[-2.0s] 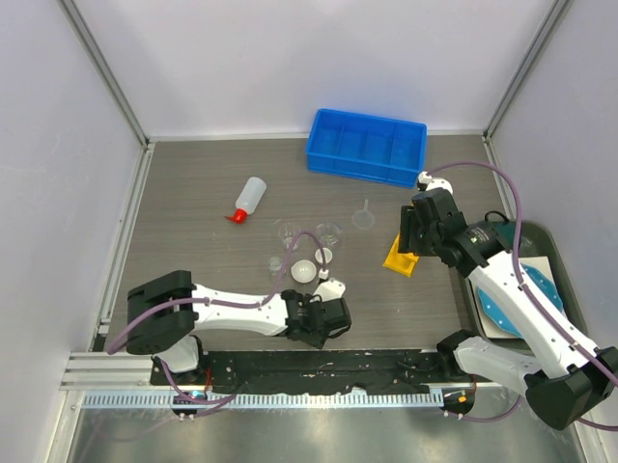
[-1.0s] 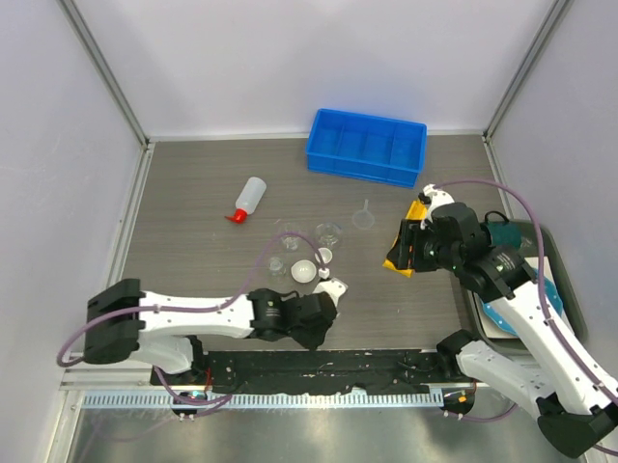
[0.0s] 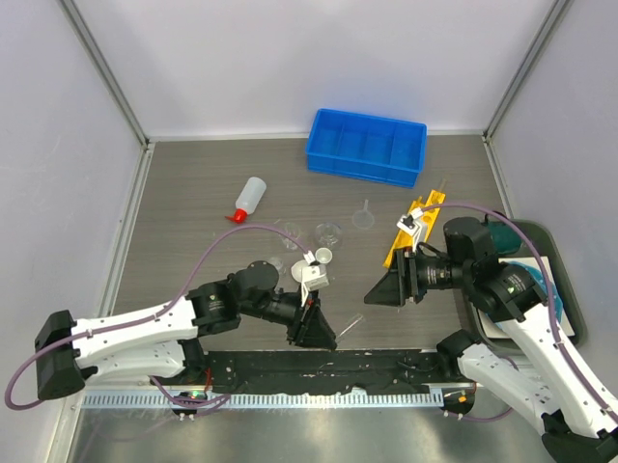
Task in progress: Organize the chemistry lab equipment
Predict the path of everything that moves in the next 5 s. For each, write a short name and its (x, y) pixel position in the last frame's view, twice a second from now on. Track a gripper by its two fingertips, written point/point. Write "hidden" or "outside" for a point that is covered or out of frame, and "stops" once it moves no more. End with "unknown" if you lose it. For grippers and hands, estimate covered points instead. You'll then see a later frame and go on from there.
clear glass test tube: (348, 328) (344, 325) (342, 325) (340, 324) (340, 323) (339, 317) (375, 269) (410, 222) (427, 203) (431, 205) (430, 209)
robot's left gripper: (335, 339)/(336, 344) (334, 336)/(333, 342) (332, 333)/(332, 339) (331, 333)/(331, 339) (331, 333)/(331, 339) (331, 314)/(336, 339) (304, 286)/(327, 305) (291, 289)/(314, 308) (287, 292)/(310, 310) stops
robot's right gripper: (365, 298)/(374, 294) (358, 309)/(365, 305) (346, 320)/(350, 317) (346, 313)/(351, 310) (347, 312)/(351, 309) (349, 307)/(354, 304) (364, 261)/(373, 260) (413, 209)/(422, 211) (437, 195)/(446, 197) (433, 200)/(441, 202) (429, 207)/(437, 209)

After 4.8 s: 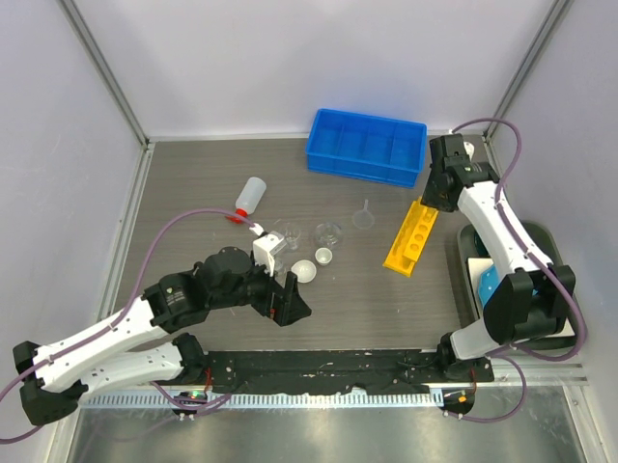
robot's left gripper: (286, 292)/(310, 310) (285, 292)/(309, 310) (285, 293)/(310, 310) (287, 294)/(312, 311) (287, 294)/(313, 310) (276, 287)/(305, 302) (255, 275)/(290, 284) (239, 255)/(275, 256) (237, 264)/(272, 263) stops
robot's right gripper: (430, 205)/(438, 208) (425, 215)/(434, 217) (423, 222)/(431, 225) (424, 223)/(432, 225) (422, 223)/(442, 229) (401, 217)/(424, 221) (347, 253)/(369, 250) (338, 200)/(362, 201) (336, 150)/(358, 156) (355, 143)/(375, 149) (363, 135)/(381, 141)

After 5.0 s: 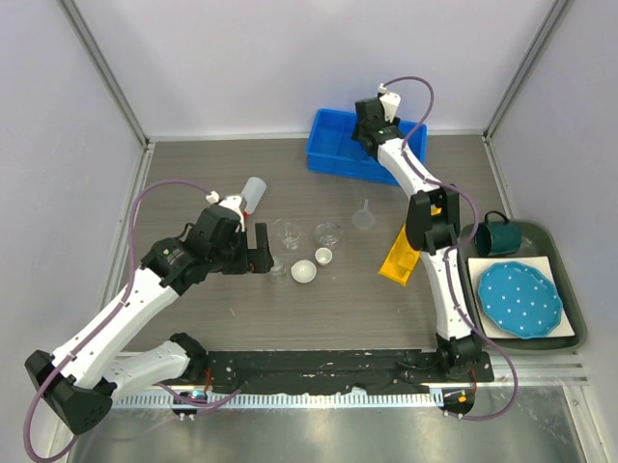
blue divided bin: (366, 147) (366, 147) (365, 150) (349, 166) (324, 185) (315, 202) (314, 208) stops
wash bottle with red cap: (248, 200) (248, 200) (248, 200) (248, 200) (246, 202) (240, 208) (235, 214) stops
small white crucible: (323, 256) (323, 256) (323, 256) (323, 256) (323, 258) (323, 266) (324, 275) (324, 275) (324, 275) (324, 275) hidden
clear plastic funnel: (363, 217) (363, 217) (363, 217) (362, 219) (358, 232) (356, 247) stops
clear glass flask: (328, 234) (328, 234) (328, 234) (328, 234) (328, 237) (328, 245) (328, 252) stops
robot's left gripper: (237, 262)/(272, 262) (236, 262)/(271, 262) (237, 262)/(271, 261) (234, 266)/(269, 265) (227, 272)/(262, 272) (223, 280)/(257, 280) (222, 284)/(256, 283) (221, 285)/(255, 285) stops
robot's right gripper: (362, 135)/(381, 142) (357, 149)/(375, 154) (354, 156)/(372, 160) (328, 175)/(347, 177) (303, 198)/(322, 200) (297, 217)/(316, 218) (296, 222)/(317, 222) (293, 174)/(319, 173) (328, 239)/(355, 237) (334, 296)/(353, 299) (325, 277)/(339, 284)

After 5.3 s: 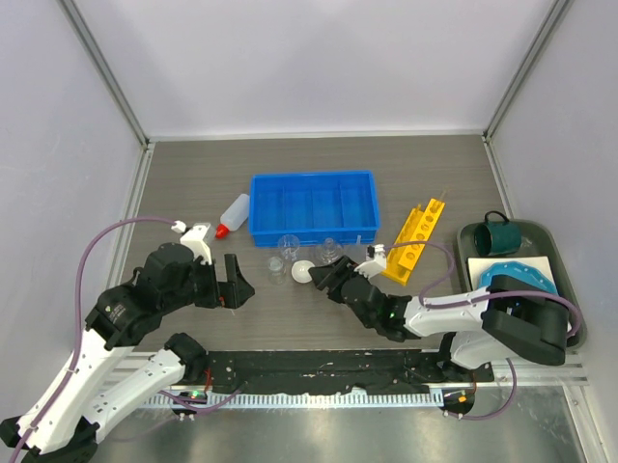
small white crucible: hidden hidden hidden hidden (323, 270) (318, 262) hidden (355, 178) (354, 196) stops
robot's right gripper: (311, 269)/(324, 276) (310, 268)/(322, 275) (312, 270)/(325, 277) (313, 270)/(325, 276) (320, 270)/(321, 271) (315, 259)/(316, 259) (339, 200)/(339, 200) (348, 179)/(348, 179) (348, 198)/(348, 198) (352, 200)/(352, 200) (349, 199)/(358, 199)

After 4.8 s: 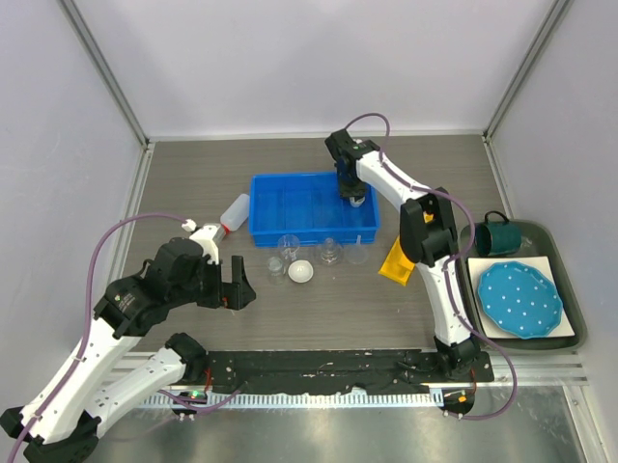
white evaporating dish: (300, 271) (300, 271) (300, 271) (300, 271) (300, 271) (300, 271) (300, 272) (323, 247) (349, 217) (359, 204) (355, 210)
robot's right gripper: (349, 200)/(356, 200) (345, 178)/(357, 177) (336, 249)/(353, 249) (317, 284)/(332, 288) (308, 276)/(321, 283) (305, 275)/(312, 279) (311, 278)/(311, 278) (330, 253)/(330, 253) (378, 213)/(378, 213) (367, 199)/(367, 199) (366, 208)/(366, 208)

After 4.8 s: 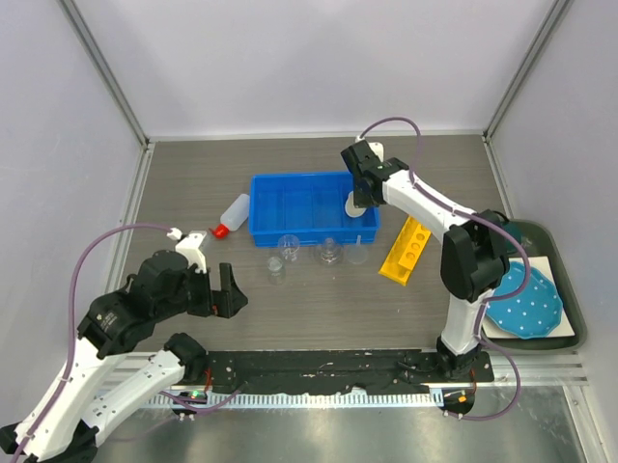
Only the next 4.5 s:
white evaporating dish: (356, 205) (353, 219) (354, 222) (358, 223) (360, 224) hidden hidden hidden hidden (360, 224)
clear plastic funnel: (356, 252) (356, 252) (356, 252) (356, 252) (356, 252) (356, 252) (356, 252) (356, 252) (357, 252) (354, 239)
robot's right gripper: (367, 205)/(367, 205) (364, 218)/(365, 218) (365, 224)/(368, 224) (365, 222)/(372, 221) (356, 191)/(366, 190) (351, 236)/(367, 233) (348, 240)/(366, 237) (353, 235)/(370, 233) (358, 237)/(359, 237) (360, 231)/(361, 231)

